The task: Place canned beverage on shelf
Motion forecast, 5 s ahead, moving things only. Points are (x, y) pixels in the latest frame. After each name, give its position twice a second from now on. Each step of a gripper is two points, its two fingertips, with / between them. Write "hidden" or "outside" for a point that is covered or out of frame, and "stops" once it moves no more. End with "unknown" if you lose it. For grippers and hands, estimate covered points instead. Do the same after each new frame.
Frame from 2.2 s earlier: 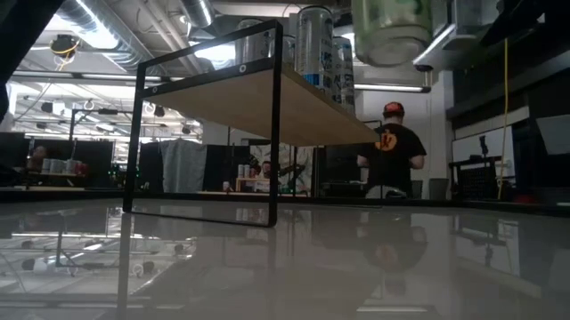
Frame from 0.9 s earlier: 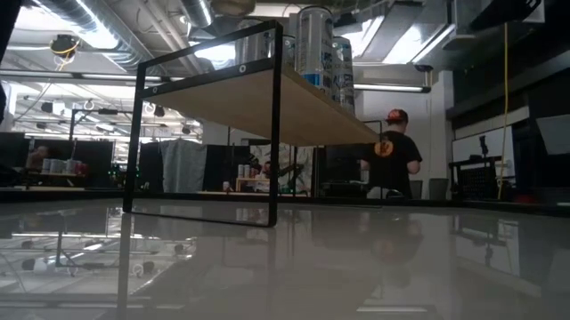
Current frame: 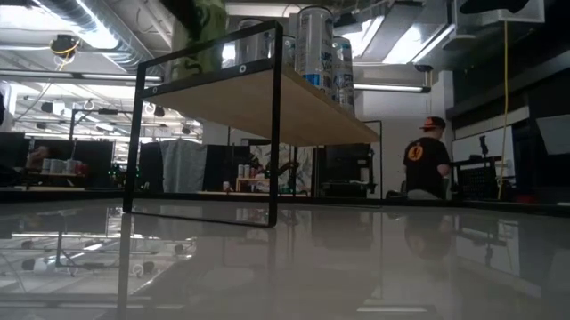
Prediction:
robot's left gripper: (216, 47)/(201, 34) (224, 57)/(209, 44) (223, 59)/(208, 46) (224, 59)/(208, 46) (224, 60)/(206, 47) (225, 58)/(205, 43) (225, 32)/(208, 11) outside outside outside outside
robot's right gripper: outside/(459, 12) outside/(459, 12) outside/(459, 12) outside/(459, 12) outside/(459, 12) outside/(459, 12) outside/(459, 12) outside/(467, 9) outside outside outside

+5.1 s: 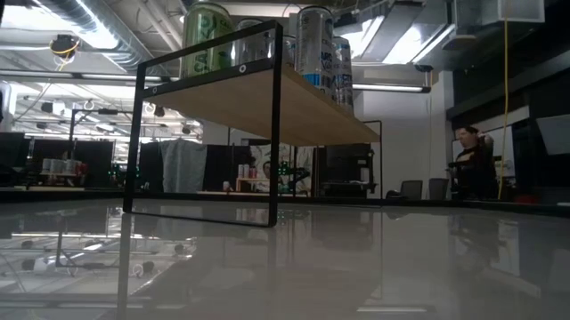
white and red beverage can: hidden hidden hidden hidden hidden hidden (563, 150) (541, 147) (545, 150) (548, 152) (549, 153)
robot's right gripper: outside outside outside outside outside outside outside/(537, 124) outside/(509, 115) outside/(514, 112) outside/(503, 108) outside/(499, 109)

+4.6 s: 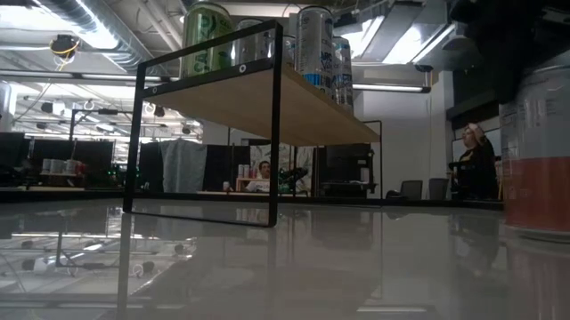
white and red beverage can: (549, 153) (549, 153) (549, 153) (549, 153) (549, 153) (549, 153) (545, 153) (541, 153) (515, 112) (386, 28) (339, 14)
robot's right gripper: outside/(499, 107) outside/(496, 110) outside/(481, 88) outside/(483, 98) outside/(493, 105) outside/(496, 114) outside/(496, 143) outside/(496, 141) outside/(495, 121) outside/(372, 25) outside

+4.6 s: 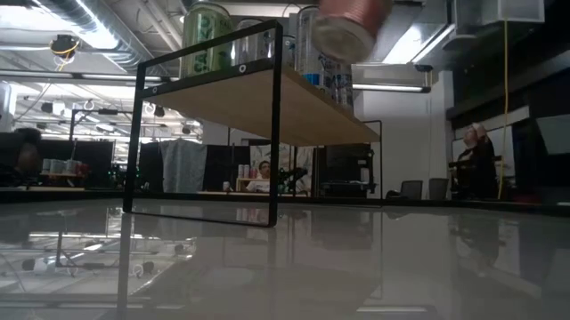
white and red beverage can: (355, 9) (335, 15) (315, 21) (295, 27) (289, 33) (285, 32) (281, 32) (276, 33) stops
robot's left gripper: outside outside outside (176, 14)/outside (176, 13)/outside (177, 13)/outside (177, 13)/outside (177, 13)/outside (177, 14)/outside (179, 19)/outside (177, 67)/(168, 37)
robot's right gripper: outside/(355, 9) outside outside/(290, 13) (311, 5)/(288, 19) (306, 16)/(283, 29) (302, 15)/(280, 28) (305, 14)/(278, 30) (293, 14)/(271, 27) (289, 9)/(269, 20) outside outside

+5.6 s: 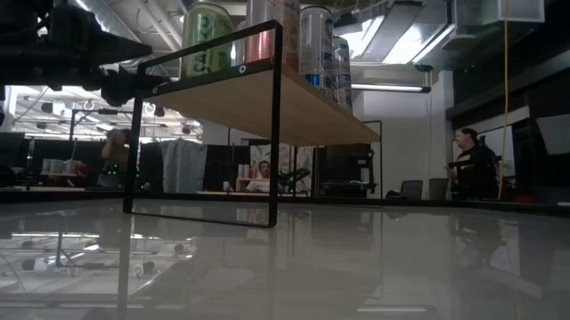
robot's left gripper: (164, 79)/(153, 51) (164, 86)/(152, 61) (163, 89)/(149, 63) (161, 89)/(146, 67) (157, 94)/(150, 83) (156, 96)/(153, 91) (156, 96)/(153, 91) (151, 82)/(146, 76) (147, 78)/(141, 72) stops
robot's right gripper: outside outside/(433, 6) (466, 35)/(452, 66) (462, 76)/(454, 95) (450, 116)/(450, 117) stops

